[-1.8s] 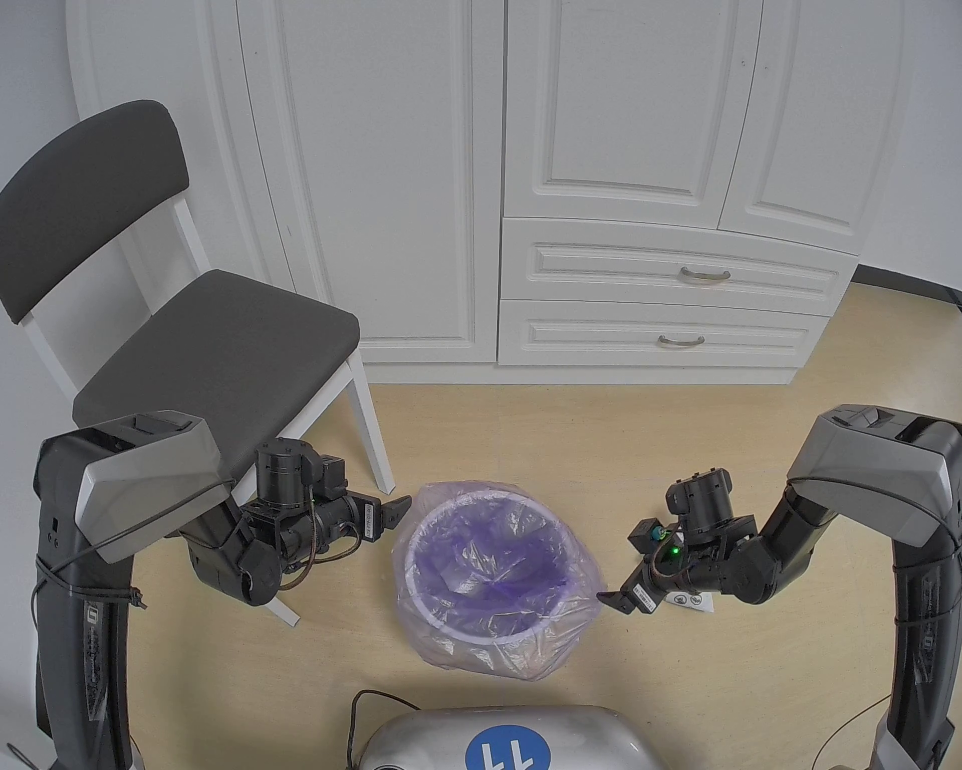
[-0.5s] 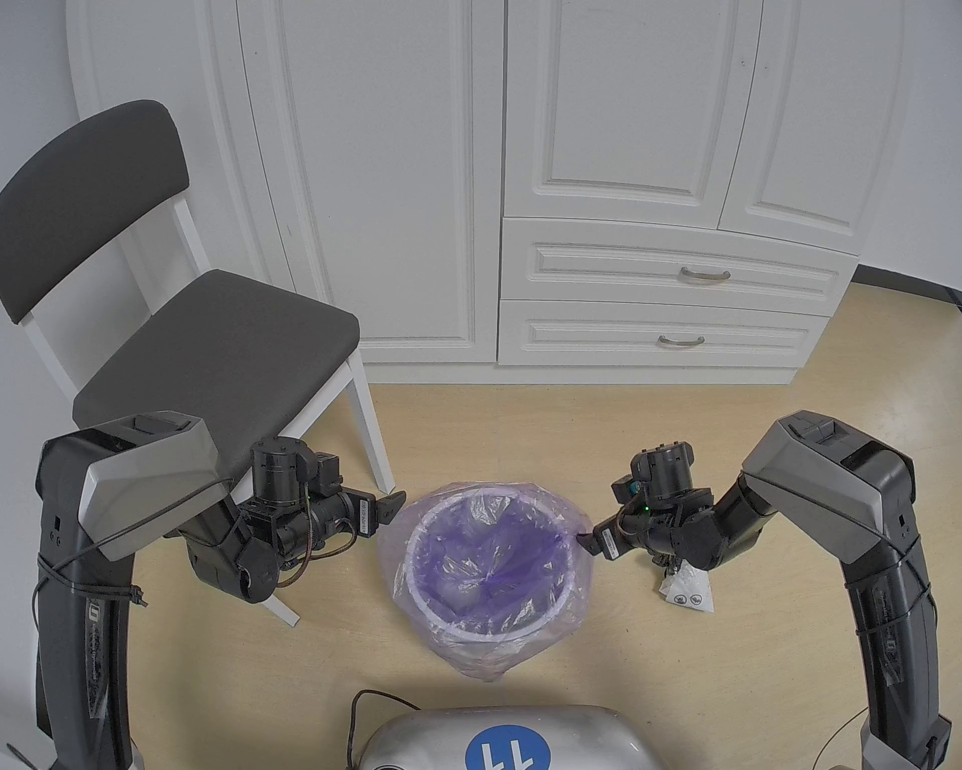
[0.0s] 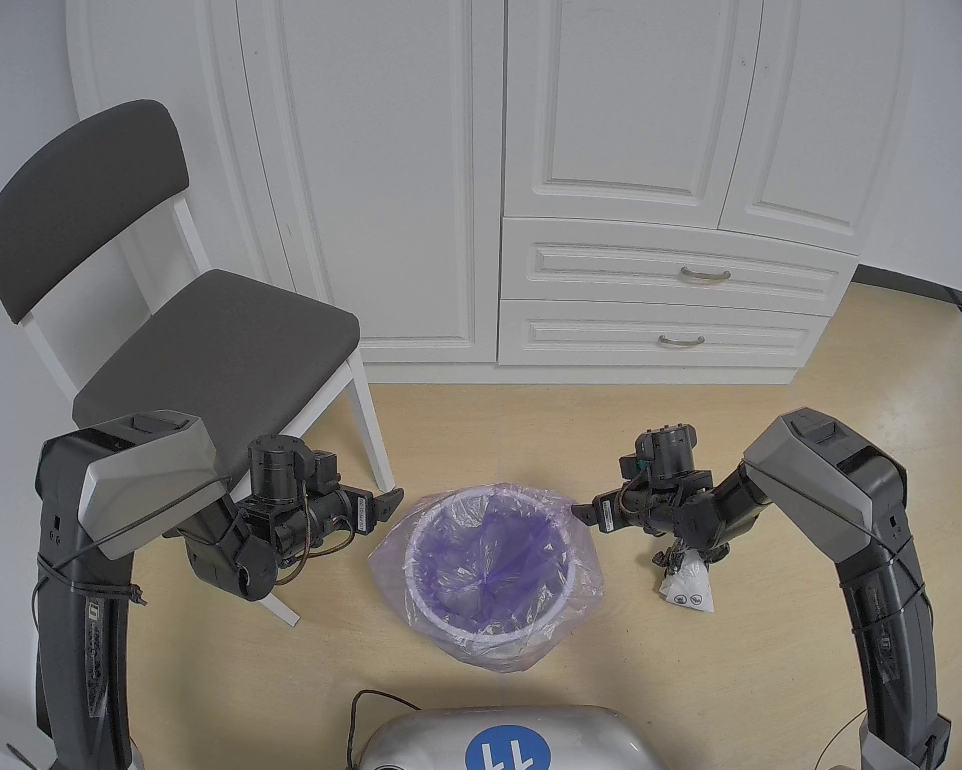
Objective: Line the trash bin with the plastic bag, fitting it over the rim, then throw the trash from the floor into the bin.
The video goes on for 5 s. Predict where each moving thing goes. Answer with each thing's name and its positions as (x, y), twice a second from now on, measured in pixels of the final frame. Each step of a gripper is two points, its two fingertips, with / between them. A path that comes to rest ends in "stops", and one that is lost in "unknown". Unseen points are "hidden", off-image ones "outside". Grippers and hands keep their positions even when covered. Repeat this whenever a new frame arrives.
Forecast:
robot's left gripper: (340, 477)/(399, 491) (339, 479)/(398, 493) (334, 484)/(392, 496) (330, 518)/(386, 530) (334, 535)/(388, 550) (338, 555)/(390, 574) (346, 526)/(395, 548) (356, 528)/(400, 554) (373, 523)/(411, 557) (365, 501)/(408, 531) (352, 519)/(396, 549)
robot's right gripper: (576, 509)/(628, 491) (587, 517)/(637, 509) (574, 534)/(625, 526) (570, 549)/(620, 541) (571, 552)/(621, 543) (572, 547)/(623, 540) (575, 541)/(626, 534) (580, 537)/(630, 530) (579, 536)/(629, 529) (576, 526)/(625, 520) (564, 492)/(612, 498)

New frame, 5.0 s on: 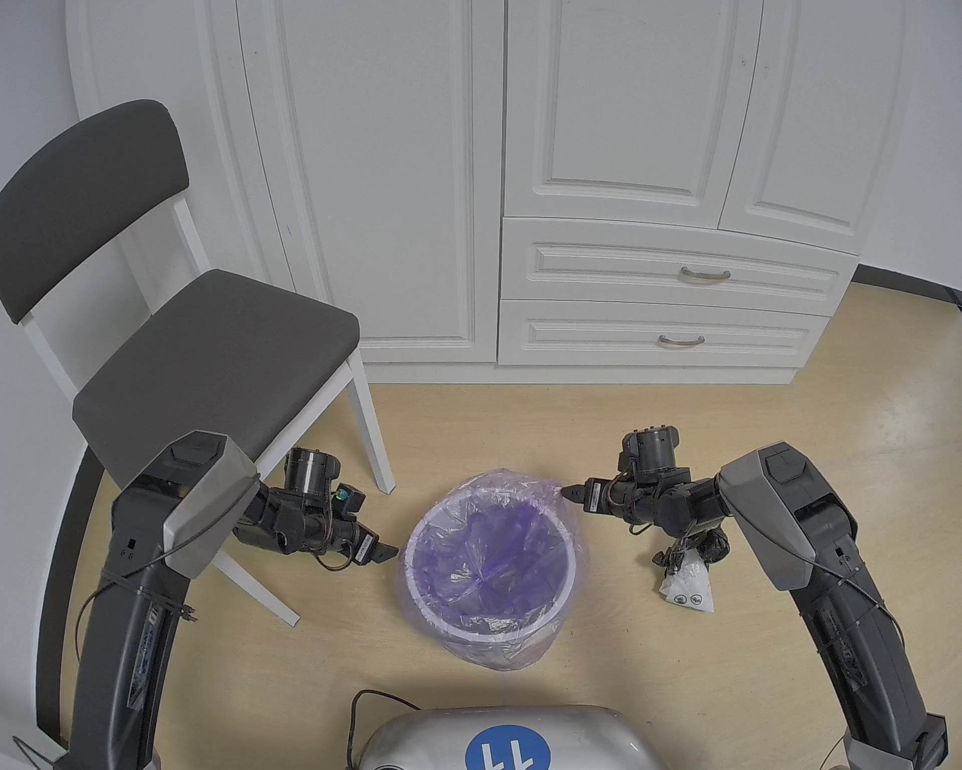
robot's left gripper: (352, 519)/(396, 549) (346, 520)/(395, 553) (350, 520)/(403, 552) (353, 513)/(408, 545) (350, 512)/(406, 542) (339, 510)/(398, 536) (342, 475)/(409, 510) (275, 405)/(357, 440) (160, 414)/(245, 442) (87, 398)/(165, 415) (78, 400)/(154, 417)
robot's right gripper: (564, 492)/(612, 498) (565, 465)/(611, 474) (587, 512)/(637, 506) (570, 545)/(618, 539) (574, 548)/(622, 542) (630, 511)/(678, 500) (670, 494)/(721, 472) (713, 459)/(767, 429) (736, 420)/(790, 406) (704, 421)/(755, 422) (688, 501)/(732, 506)

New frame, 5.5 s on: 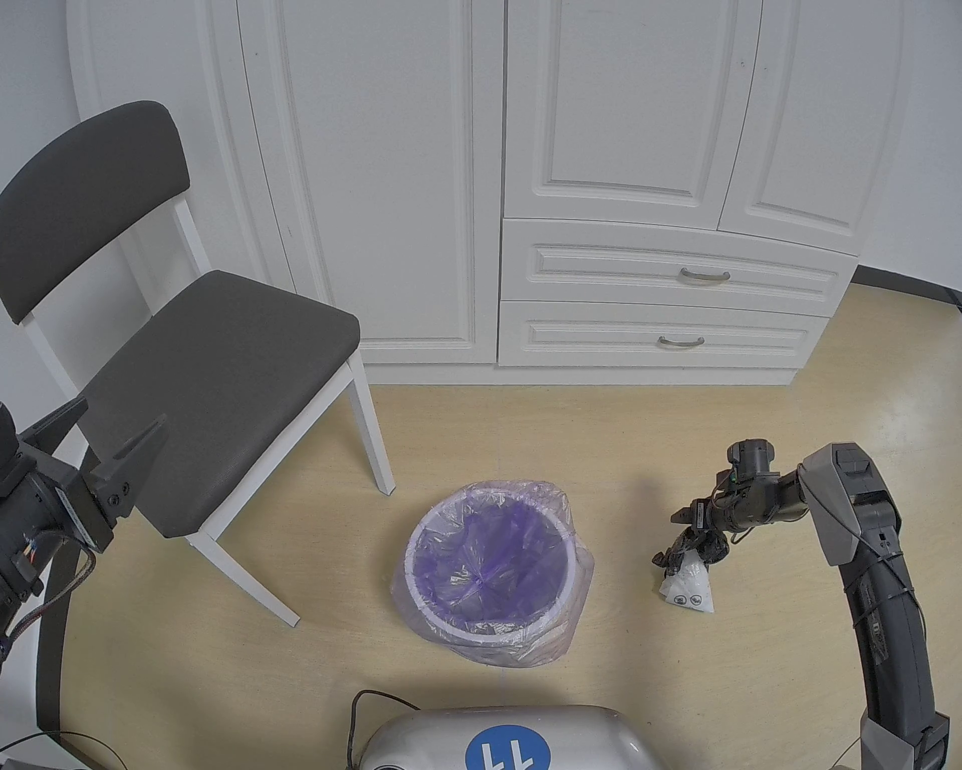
crumpled black plastic: (697, 538) (697, 538) (696, 541) (726, 520) (756, 499) (770, 449) (722, 414) (617, 436) (546, 469) (508, 494) (506, 541)
white printed paper: (687, 584) (687, 584) (687, 585) (721, 562) (756, 540) (773, 491) (722, 457) (606, 488) (530, 526) (490, 549) (490, 589)
robot's left gripper: (84, 404)/(161, 422) (84, 404)/(161, 421) (88, 410)/(165, 430) (89, 412)/(166, 431) (92, 418)/(170, 440) (93, 418)/(172, 441) (94, 418)/(172, 441) (88, 411)/(166, 432) (89, 409)/(166, 429) stops
robot's right gripper: (677, 519)/(720, 520) (673, 532)/(716, 532) (679, 540)/(712, 540) (702, 530)/(705, 530) (750, 521)/(753, 520) (768, 444)/(772, 442) (736, 401)/(740, 399) (614, 439)/(618, 436) (525, 462)/(529, 462) (506, 491)/(510, 491) (510, 552)/(513, 551)

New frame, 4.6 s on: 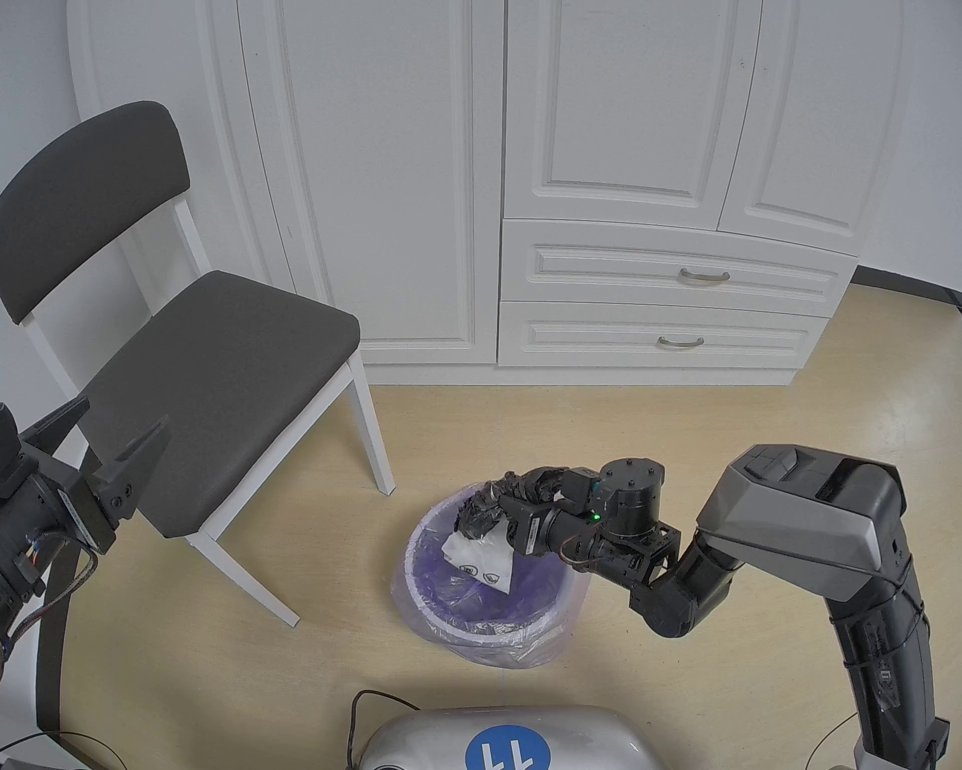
crumpled black plastic: (501, 499) (504, 541) (502, 538) (506, 539) (505, 547) (511, 546) (518, 545) (521, 540) (509, 527) (501, 556) (492, 584)
white printed paper: (483, 553) (489, 588) (488, 584) (491, 584) (493, 591) (501, 590) (508, 589) (512, 584) (504, 567) hidden hidden
robot's left gripper: (86, 403)/(163, 423) (86, 403)/(164, 423) (90, 405)/(168, 425) (98, 411)/(178, 433) (106, 417)/(186, 440) (115, 422)/(196, 445) stops
robot's right gripper: (504, 500)/(508, 499) (510, 564)/(514, 563) (509, 526)/(513, 526) (505, 542)/(509, 542) (500, 536)/(504, 536) (490, 489)/(494, 489) (509, 532)/(513, 531) (521, 530)/(525, 529) (510, 526)/(514, 525) (500, 539)/(504, 537) (477, 550)/(517, 535)

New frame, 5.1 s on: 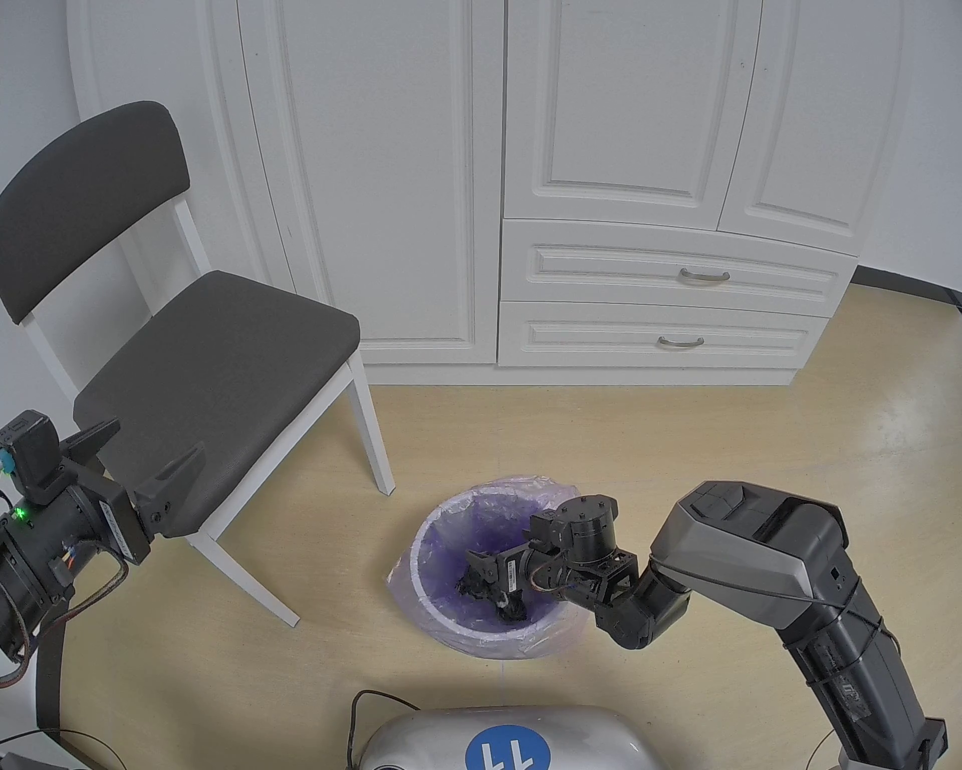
robot's left gripper: (118, 425)/(199, 449) (117, 425)/(199, 449) (119, 428)/(201, 453) (126, 435)/(208, 460) (125, 427)/(207, 451) (126, 425)/(209, 448) (142, 439)/(226, 467) (145, 437)/(230, 465) (104, 391)/(186, 406) (45, 253)/(121, 240) (33, 220)/(106, 190)
robot's right gripper: (470, 553)/(523, 533) (486, 535)/(543, 510) (610, 534)/(653, 493) (603, 515)/(646, 490) (579, 558)/(622, 539) (565, 557)/(609, 547) (583, 539)/(629, 534) (647, 484)/(695, 487) (704, 353)/(758, 364) (775, 230)/(831, 250) (864, 138)/(918, 176)

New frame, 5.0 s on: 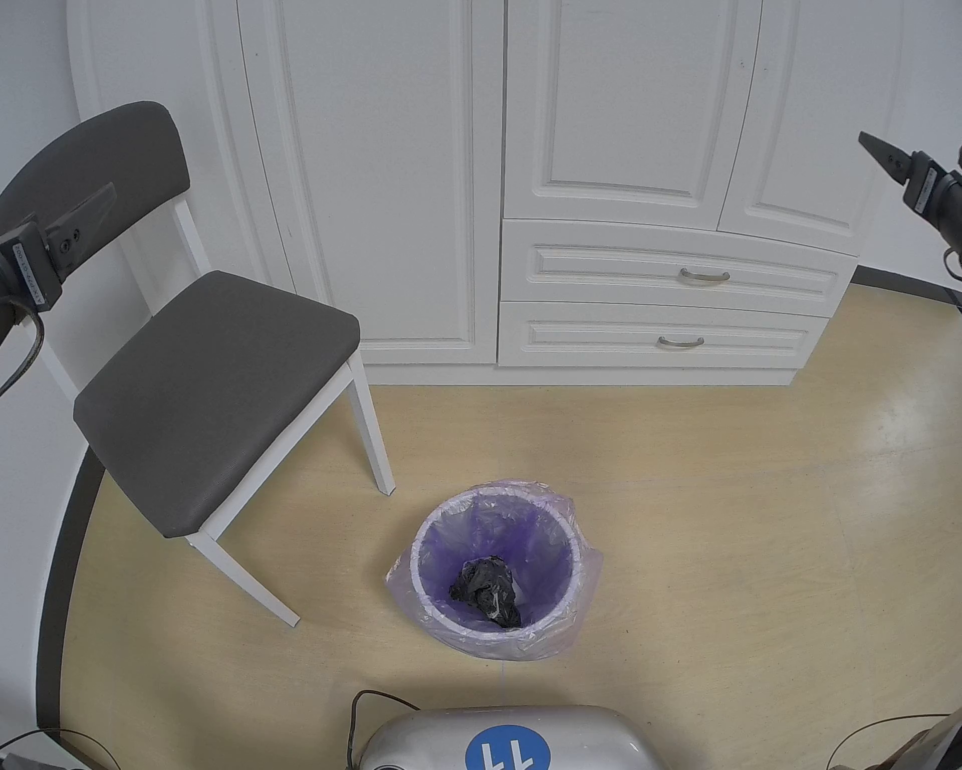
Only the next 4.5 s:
robot's left gripper: (33, 220)/(106, 190) outside/(50, 162) outside outside outside outside outside/(14, 607) (14, 635)/(76, 654) (21, 638)/(85, 661) (43, 647)/(113, 684)
robot's right gripper: (864, 138)/(918, 176) outside outside outside outside outside outside outside (952, 600)/outside (905, 645)/(958, 610)

